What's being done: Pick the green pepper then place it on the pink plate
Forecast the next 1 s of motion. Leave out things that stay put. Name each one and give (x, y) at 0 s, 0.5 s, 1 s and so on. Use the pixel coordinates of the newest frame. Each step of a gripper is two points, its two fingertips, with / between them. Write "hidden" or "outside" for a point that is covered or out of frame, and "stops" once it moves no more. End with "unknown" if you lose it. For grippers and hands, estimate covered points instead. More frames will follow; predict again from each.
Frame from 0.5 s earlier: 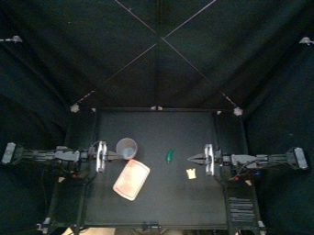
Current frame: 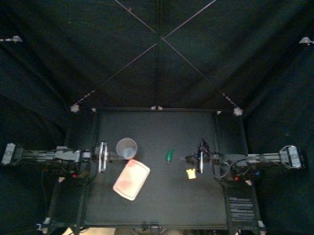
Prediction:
right gripper: (180, 158)/(181, 159) (169, 160)/(174, 165) (165, 156)/(172, 162)

